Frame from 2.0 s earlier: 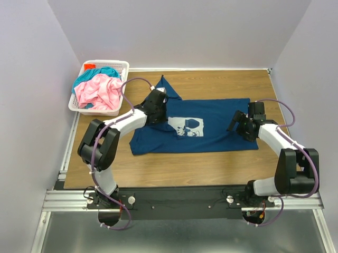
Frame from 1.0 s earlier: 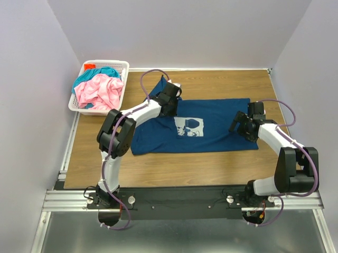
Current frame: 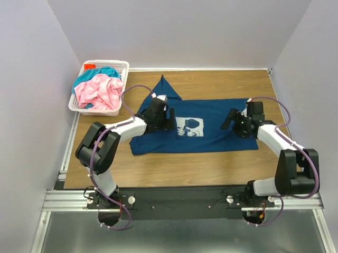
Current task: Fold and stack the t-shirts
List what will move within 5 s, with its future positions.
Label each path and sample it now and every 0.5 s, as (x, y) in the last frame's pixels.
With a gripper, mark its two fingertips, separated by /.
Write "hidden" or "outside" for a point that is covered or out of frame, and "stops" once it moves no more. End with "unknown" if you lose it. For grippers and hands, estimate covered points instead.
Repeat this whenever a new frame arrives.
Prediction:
dark blue t-shirt with white print: (191, 124) (191, 124) (190, 124) (188, 132) (185, 139) stops
robot's left gripper: (159, 125)/(174, 125) (154, 125)/(168, 123) (153, 124)/(168, 123) (148, 134)/(163, 131) (141, 133)/(156, 129) (150, 93)/(164, 89) (154, 88)/(164, 86) (158, 91)/(159, 91) (157, 96)/(157, 96) (155, 95)/(155, 95) (154, 100)/(154, 100)
robot's right gripper: (221, 127)/(235, 134) (213, 122)/(226, 129) (214, 122)/(228, 128) (213, 133)/(226, 139) (215, 133)/(229, 139) (218, 118)/(233, 125) (220, 118)/(235, 125) (220, 118)/(235, 125) (224, 108)/(239, 115) (238, 100)/(252, 108) (240, 105)/(251, 110)

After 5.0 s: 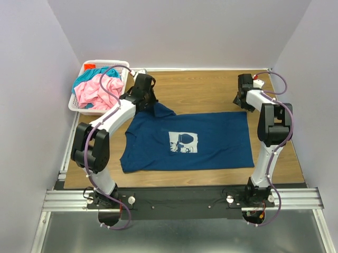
dark blue t-shirt with white print: (186, 140) (186, 141) (187, 141) (188, 143) (189, 144) (189, 144) (189, 144) (189, 145) (188, 147) stops
robot's left gripper: (154, 100)/(154, 100) (152, 108)/(152, 108) (151, 114)/(151, 114) (147, 116)/(147, 116) (143, 130)/(143, 130) (143, 131)/(143, 131) (143, 132)/(143, 132) (141, 132)/(141, 132) (141, 143)/(141, 143) (141, 147)/(141, 147) (145, 144)/(145, 144)
robot's right gripper: (240, 105)/(251, 110) (242, 107)/(249, 110) (245, 111)/(245, 111) (249, 112)/(249, 112) (245, 113)/(248, 115) (235, 112)/(242, 115) (239, 114)/(239, 114) (246, 113)/(246, 113) (249, 123)/(249, 123) (245, 136)/(253, 141) (215, 128)/(228, 130)

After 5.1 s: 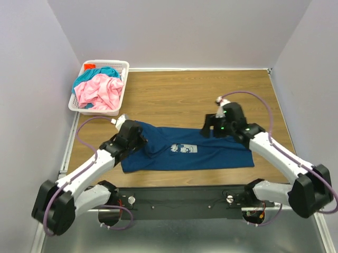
robot's left gripper: (147, 140)/(147, 140) (151, 122)/(151, 122) (153, 123)/(153, 123) (152, 124)/(152, 124) (151, 126)/(151, 126) (145, 132)/(145, 132) (138, 150)/(138, 150) (141, 156)/(141, 156) (134, 157)/(147, 146) (147, 143)/(161, 135) (149, 137)/(163, 130)
robot's right gripper: (201, 132)/(214, 131) (163, 149)/(172, 142) (149, 151)/(156, 143) (151, 144)/(154, 142) (153, 144)/(153, 144) (153, 151)/(153, 151) (154, 156)/(154, 156) (160, 162)/(160, 162) (160, 163)/(170, 150) (179, 135)/(195, 131) (198, 133)/(213, 136)

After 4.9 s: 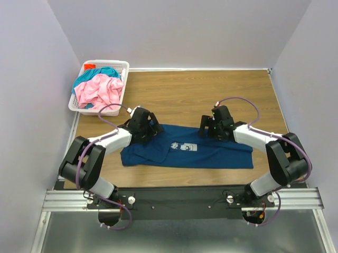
dark blue t-shirt with white print: (185, 147) (186, 136) (177, 135) (177, 135) (177, 135) (177, 134) (185, 125) stops
robot's left gripper: (149, 138)/(162, 130) (163, 102)/(177, 97) (173, 95)/(186, 92) (173, 93)/(186, 90) (147, 95)/(163, 92) (144, 128)/(159, 124) (153, 132)/(168, 129) (152, 151)/(167, 150) (159, 167)/(168, 167) (163, 169)/(164, 168) (163, 169)/(163, 169)
robot's right gripper: (198, 134)/(213, 136) (195, 137)/(209, 139) (175, 161)/(187, 157) (174, 140)/(187, 137) (168, 105)/(183, 104) (170, 109)/(184, 105) (183, 101)/(197, 100) (183, 100)/(198, 98) (192, 125)/(208, 125) (193, 143)/(209, 142) (190, 170)/(200, 170)

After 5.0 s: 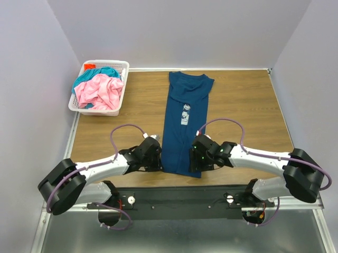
dark blue t-shirt with white print: (186, 123) (185, 124) (185, 126) (186, 129) (186, 124) (186, 113) (186, 111) stops
robot's left gripper: (164, 169)/(164, 169) (162, 171)/(162, 171) (161, 171)/(161, 171) (162, 173)/(162, 173) (170, 158)/(170, 158) (174, 123)/(174, 123) (174, 110)/(174, 110) (172, 111)/(172, 111) (173, 110)/(173, 110) (163, 107)/(177, 106) (153, 127)/(168, 125)
robot's right gripper: (189, 170)/(200, 169) (195, 174)/(201, 174) (198, 177)/(198, 177) (201, 183)/(201, 183) (196, 161)/(196, 161) (202, 128)/(202, 128) (205, 116)/(205, 116) (204, 115)/(204, 115) (205, 115)/(205, 115) (198, 111)/(214, 114) (184, 117)/(198, 118)

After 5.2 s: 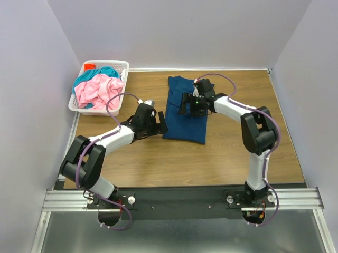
dark blue t-shirt with white print: (186, 110) (186, 108) (186, 108) (186, 108) (186, 108) (186, 111) (185, 121) (184, 128) (183, 127) stops
robot's left gripper: (153, 131)/(167, 129) (155, 132)/(168, 130) (162, 136)/(169, 135) (167, 135)/(167, 135) (167, 135)/(167, 135) (167, 135)/(167, 135) (160, 144)/(160, 144) (150, 132)/(150, 132) (153, 119)/(153, 119) (162, 106)/(162, 106) (171, 98)/(171, 98)
robot's right gripper: (178, 114)/(192, 115) (181, 109)/(195, 110) (197, 122)/(212, 126) (197, 132)/(213, 135) (199, 141)/(208, 140) (201, 140)/(201, 140) (195, 150)/(195, 150) (189, 157)/(189, 157) (190, 149)/(190, 149) (197, 137)/(197, 137) (206, 127)/(206, 127)

